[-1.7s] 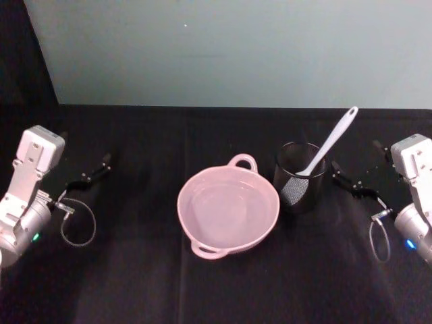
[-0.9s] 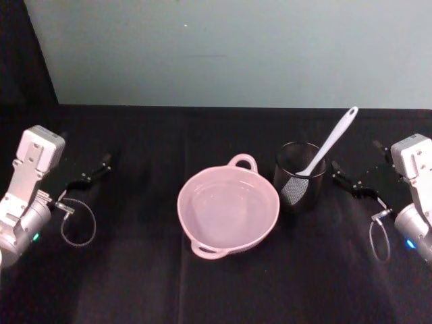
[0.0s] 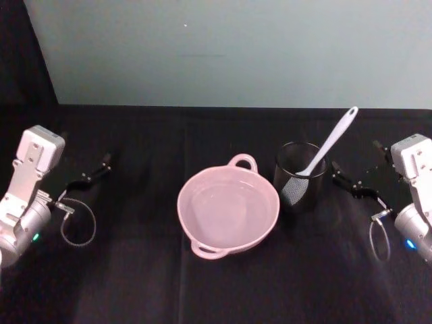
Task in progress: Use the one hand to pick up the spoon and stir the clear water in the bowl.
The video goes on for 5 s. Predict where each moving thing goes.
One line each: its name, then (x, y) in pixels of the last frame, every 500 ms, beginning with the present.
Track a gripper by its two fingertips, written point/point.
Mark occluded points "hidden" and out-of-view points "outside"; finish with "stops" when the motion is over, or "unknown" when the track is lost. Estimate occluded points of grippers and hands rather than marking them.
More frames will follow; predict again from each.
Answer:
white silicone spatula spoon: (318, 158) (318, 158) (318, 158) (318, 158) (318, 158) (318, 158) (320, 149) (324, 134) (319, 98) stops
robot's right gripper: (334, 166)/(373, 145) (338, 167)/(377, 147) (348, 161)/(391, 146) (331, 139)/(368, 135) (326, 118)/(353, 123) (330, 116)/(345, 119) (337, 117)/(341, 118) (331, 91)/(337, 89) (319, 53)/(325, 51) stops

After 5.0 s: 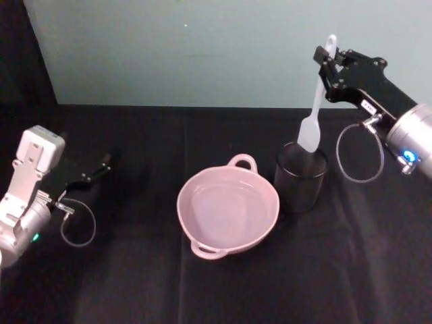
white silicone spatula spoon: (317, 98) (278, 124) (238, 151) (214, 164) (219, 155) (237, 157) (220, 173) (205, 169) (240, 154) (231, 170) (209, 172)
robot's right gripper: (317, 53)/(323, 50) (246, 66)/(252, 63) (209, 117)/(214, 114) (202, 128)/(207, 125) (205, 113)/(210, 110) (241, 116)/(246, 113) (202, 138)/(206, 134) (185, 130)/(190, 126) (237, 111)/(242, 108) (228, 132)/(233, 129) (184, 136)/(189, 132)

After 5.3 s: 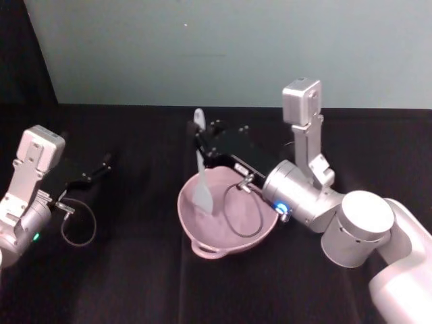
white silicone spatula spoon: (201, 165) (245, 156) (240, 167) (208, 171) (217, 155) (248, 152) (228, 165) (202, 167) (221, 154) (238, 160) (236, 168)
robot's right gripper: (189, 126)/(194, 123) (247, 113)/(252, 110) (232, 132)/(237, 128) (187, 134)/(192, 130) (201, 116)/(206, 113) (248, 110)/(253, 107) (216, 132)/(221, 128) (183, 130)/(188, 127) (212, 110)/(217, 107) (242, 118)/(247, 115) (200, 139)/(205, 135)

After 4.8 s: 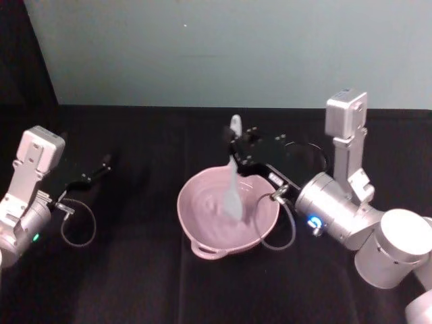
white silicone spatula spoon: (234, 171) (240, 164) (246, 157) (233, 165) (207, 182) (232, 166) (254, 155) (224, 166) (193, 171) (219, 121) (264, 79)
robot's right gripper: (225, 131)/(230, 128) (185, 133)/(190, 130) (217, 116)/(222, 114) (247, 125)/(252, 122) (196, 144)/(201, 140) (200, 126)/(205, 123) (247, 114)/(252, 112) (216, 137)/(221, 134) (176, 132)/(181, 128) (200, 85)/(205, 81) (248, 27)/(254, 22)

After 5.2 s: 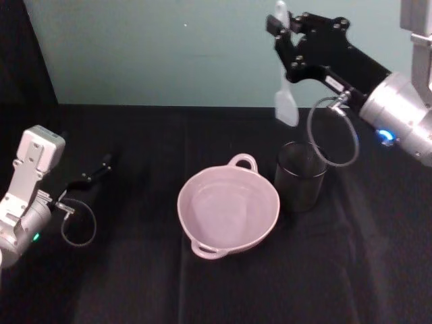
white silicone spatula spoon: (284, 67) (304, 97) (307, 117) (303, 128) (303, 138) (303, 148) (309, 152) stops
robot's right gripper: (271, 23)/(277, 18) (301, 61)/(307, 57) (301, 72)/(307, 70) (313, 86)/(318, 86) (309, 99)/(313, 99) (313, 104)/(318, 104) (318, 117)/(336, 117) (322, 129)/(355, 125) (349, 140)/(392, 123) (358, 131)/(403, 113) (346, 157)/(387, 140)

